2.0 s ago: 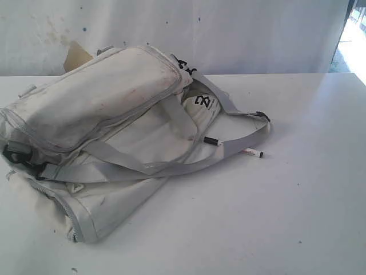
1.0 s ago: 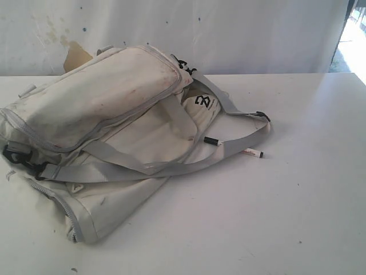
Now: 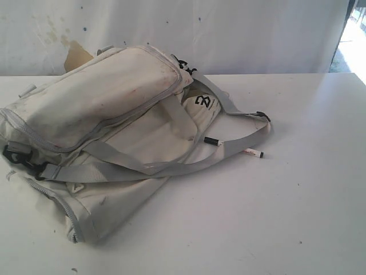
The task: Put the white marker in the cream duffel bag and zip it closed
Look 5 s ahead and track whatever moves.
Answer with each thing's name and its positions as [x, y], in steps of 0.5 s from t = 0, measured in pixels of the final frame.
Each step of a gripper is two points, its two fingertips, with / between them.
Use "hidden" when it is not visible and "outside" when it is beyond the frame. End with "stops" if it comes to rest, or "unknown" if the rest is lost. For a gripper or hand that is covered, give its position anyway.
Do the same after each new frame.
cream duffel bag: [108, 140] [108, 140] [108, 140] [108, 140] [108, 140] [108, 140] [108, 140] [105, 141] [93, 147] [91, 155] [96, 159]
robot's left gripper: outside outside outside outside outside outside/[18, 85] outside/[33, 91] [17, 104]/[20, 102] outside [4, 160]/[6, 156] [28, 168]/[28, 164]
robot's right gripper: outside [322, 62]/[341, 59] [275, 98]/[295, 97] [224, 123]/[241, 119] [177, 131]/[201, 126] [153, 106]/[177, 114] [120, 103]/[150, 110] [112, 112]/[141, 118] [118, 150]/[145, 149] [148, 155]/[174, 154] [154, 164]/[179, 161]

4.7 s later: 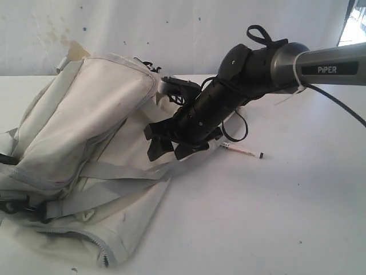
cream duffel bag: [93, 159] [98, 159] [102, 159] [102, 159] [102, 159] [102, 159] [102, 159] [102, 159] [105, 157] stops
robot's left gripper: [14, 168]/[16, 164] [30, 171]/[31, 166] [31, 157]/[31, 153] [29, 162]/[32, 135] [23, 150]/[29, 124] [16, 138]/[23, 120] [10, 150]/[25, 123] [29, 153]/[45, 129] [28, 146]/[52, 127] [22, 126]/[49, 116] [8, 150]/[41, 135]
robot's right gripper: [148, 157]/[174, 156] [154, 165]/[179, 162] [152, 171]/[175, 165] [146, 174]/[168, 167] [145, 172]/[168, 166] [145, 173]/[168, 167] [145, 172]/[168, 167] [141, 163]/[164, 159] [141, 154]/[165, 150] [140, 155]/[164, 151] [140, 159]/[164, 155]

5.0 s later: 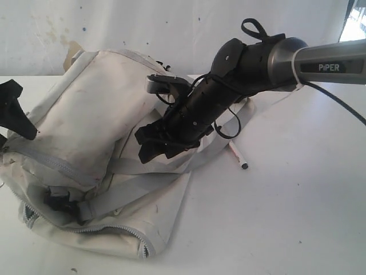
cream duffel bag: [104, 155] [105, 155] [105, 155] [105, 155] [105, 155] [105, 155] [105, 155] [111, 155] [114, 156] stops
robot's left gripper: [8, 150]/[39, 136] [24, 120]/[44, 110] [9, 100]/[43, 95] [41, 118]/[63, 110] [54, 116]/[55, 115] [54, 118]/[55, 117] [50, 120]/[51, 119] [66, 119]/[67, 118] [67, 119]/[68, 118] [65, 119]/[66, 118] [63, 120]/[64, 119]
robot's right gripper: [140, 159]/[164, 155] [145, 164]/[168, 158] [146, 164]/[169, 158] [146, 165]/[169, 159] [133, 165]/[154, 160] [101, 174]/[117, 156] [40, 165]/[54, 136] [6, 172]/[16, 138] [18, 184]/[20, 152] [23, 184]/[21, 158] [22, 178]/[21, 171]

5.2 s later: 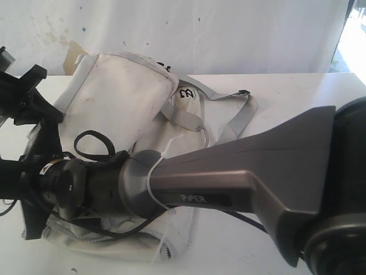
robot's left gripper: [61, 121]/[62, 120] [56, 125]/[57, 125] [55, 128]/[56, 127] [49, 125]/[50, 124] [48, 127]/[49, 126] [60, 124]/[61, 123] [61, 123]/[62, 122] [58, 125]/[59, 124] [53, 128]/[54, 127] [50, 132]/[50, 132] [48, 133]/[49, 132]
robot's right gripper: [20, 177]/[22, 170] [3, 160]/[9, 154] [1, 164]/[7, 158] [1, 202]/[13, 173] outside/[2, 150] outside [4, 183]/[3, 161] [22, 168]/[23, 166] [13, 154]/[14, 153] [26, 147]/[27, 146] [58, 145]/[59, 145]

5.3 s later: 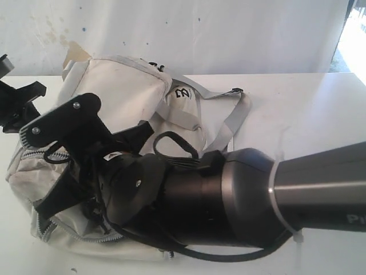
cream duffel bag: [110, 158] [109, 158] [109, 158] [109, 158] [109, 158] [109, 158] [110, 158] [106, 160] [100, 163] stops
robot's left gripper: [47, 133]/[48, 133] [45, 133]/[46, 132] [30, 130]/[48, 124] outside/[27, 120] [7, 128]/[23, 153] [48, 141]/[53, 182] [58, 166]/[58, 168] [34, 165]/[34, 166] [18, 166]/[19, 168] [12, 151]/[33, 173] [18, 129]/[46, 148]
robot's right gripper: [80, 154]/[81, 153] [114, 172]/[115, 171] [117, 170]/[117, 169] [106, 171]/[107, 171] [106, 172]/[106, 171] [106, 172]/[106, 171] [119, 159]/[120, 159] [139, 148]/[140, 148] [128, 166]/[128, 166] [111, 136]/[132, 135] [155, 165]/[174, 164]

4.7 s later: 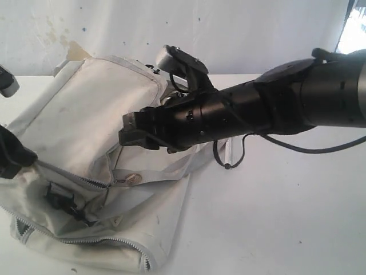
cream duffel bag: [100, 163] [100, 163] [100, 163] [100, 163] [100, 163] [100, 163] [100, 164] [102, 165] [104, 167] [105, 173] [104, 176]
robot's left gripper: [12, 139]/[36, 162] [27, 128]/[53, 150] [59, 133]/[77, 165] [67, 153]/[82, 185] [72, 163]/[80, 198] [75, 168]/[82, 201] [81, 186]/[81, 189] [84, 168]/[85, 171] [84, 172]/[85, 175] [74, 175]/[74, 177] [63, 177]/[63, 179]
robot's right gripper: [117, 140]/[137, 142] [166, 178]/[185, 178] [139, 187]/[155, 194] [115, 188]/[131, 197] [107, 185]/[123, 194] [109, 175]/[125, 185] [108, 174]/[124, 185] [102, 160]/[117, 175] [122, 165]/[123, 166] [137, 154]/[139, 155] [162, 123]/[163, 123]

